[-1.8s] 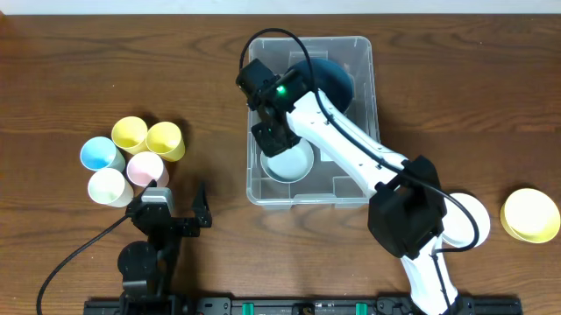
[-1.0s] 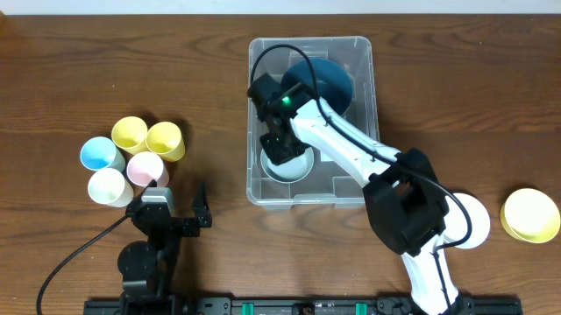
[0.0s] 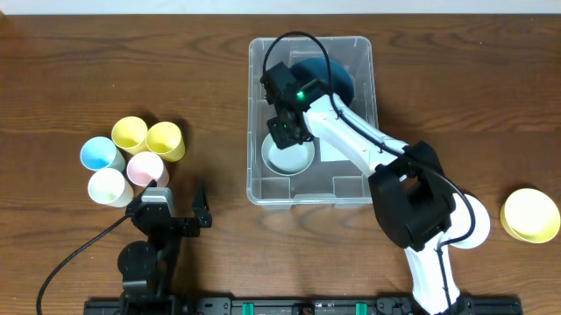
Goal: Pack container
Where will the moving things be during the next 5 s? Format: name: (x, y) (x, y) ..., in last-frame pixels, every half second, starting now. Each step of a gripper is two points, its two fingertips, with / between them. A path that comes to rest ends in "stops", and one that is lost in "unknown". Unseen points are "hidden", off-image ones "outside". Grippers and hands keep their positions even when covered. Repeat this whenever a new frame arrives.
small white bowl: (462, 220) (462, 220) (462, 220) (462, 220) (462, 220) (462, 220) (462, 220) (462, 220) (464, 204) (435, 161) (355, 95)
robot's right gripper: (290, 138)/(291, 137) (275, 123)/(306, 110) (397, 92)/(454, 101) (482, 158)/(520, 202) (459, 204)/(480, 249) (466, 219)/(475, 265) (461, 220)/(471, 262) (459, 223)/(467, 253) (460, 234)/(463, 243) (487, 164)/(487, 164) (381, 81)/(381, 81)

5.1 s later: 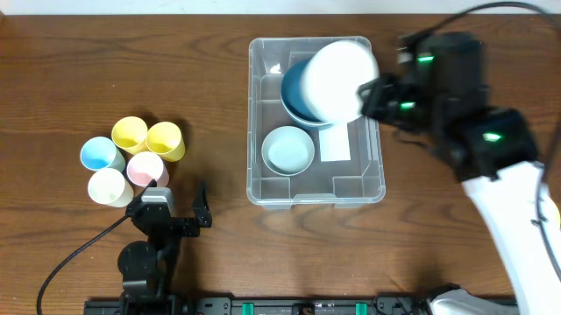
small white bowl: (339, 81) (322, 100) (304, 119) (287, 137) (287, 142) (287, 147) stops
robot's right gripper: (354, 91)/(354, 91) (321, 120)/(321, 120) (312, 141)/(312, 141) (311, 144)/(311, 144) (307, 144)/(309, 145) (300, 148)/(316, 150) (320, 125)/(353, 130) (486, 101)/(531, 137) (528, 148)/(559, 189) (520, 175)/(545, 215) (504, 181)/(526, 219)

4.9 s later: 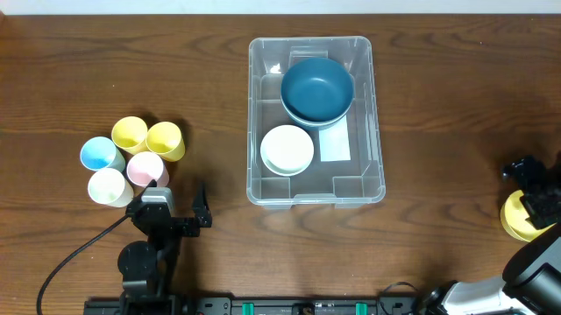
small yellow bowl: (530, 215) (530, 215) (532, 217) (531, 220) (528, 202) (486, 150) (379, 107) (336, 114) (308, 134) (286, 150) (287, 150)
robot's right gripper: (506, 179)/(529, 217) (502, 190)/(518, 217) (507, 198)/(514, 208) (512, 200)/(513, 202) (514, 196)/(514, 196) (496, 91)/(496, 91) (349, 83)/(349, 83) (277, 114)/(277, 114) (267, 137)/(267, 137) (265, 141)/(270, 140) (274, 121)/(321, 115)

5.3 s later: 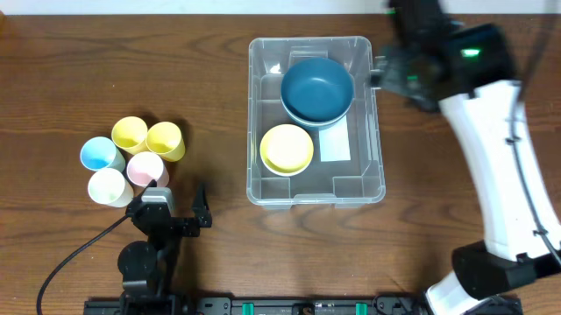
pink cup: (147, 170) (147, 170) (147, 170) (147, 170) (147, 170) (147, 170) (147, 170) (147, 170) (149, 173) (153, 181) (161, 187)
robot's left gripper: (156, 182)/(202, 183) (156, 182)/(202, 183) (156, 182)/(202, 183) (159, 178)/(205, 181) (145, 171)/(192, 160) (143, 179)/(185, 163) (150, 175)/(191, 166) (151, 176)/(192, 169) (165, 177)/(178, 175) (171, 182)/(172, 182) (178, 186)/(178, 186)
robot's right gripper: (383, 74)/(434, 94) (467, 105)/(505, 138) (474, 139)/(509, 173) stops

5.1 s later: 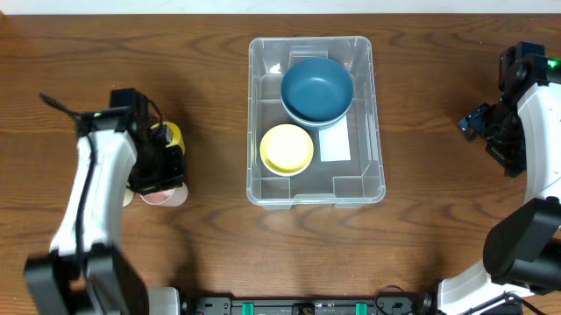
pink cup: (163, 188) (216, 130) (317, 116) hidden hidden hidden hidden (342, 144) stops
robot's left gripper: (179, 184)/(180, 184) (223, 137)/(224, 137) (325, 124)/(326, 124) (337, 140)/(337, 140) (338, 151)/(339, 151) (335, 148)/(341, 150) (331, 137)/(351, 146) (181, 108)/(226, 93) (99, 177)/(133, 142) (106, 193)/(142, 163) (106, 200)/(142, 172)

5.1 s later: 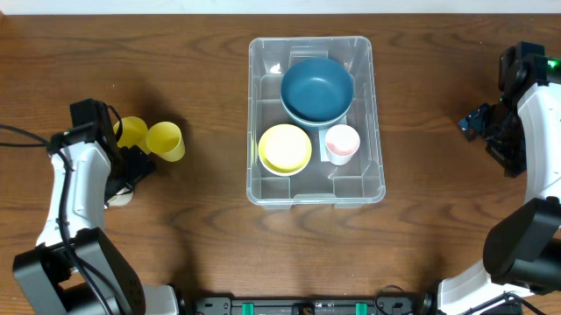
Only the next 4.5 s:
white cup: (110, 187) (109, 185) (110, 185) (110, 185) (110, 185) (110, 185) (110, 186) (110, 194) (119, 201) (154, 168)
robot's left gripper: (108, 201)/(144, 174) (109, 195)/(145, 170) (110, 190)/(145, 167) (117, 184)/(138, 170) (122, 181)/(133, 173) (121, 181)/(131, 174) (122, 180)/(128, 176) (126, 184)/(126, 183) (123, 192)/(124, 192) (161, 169)/(162, 169)

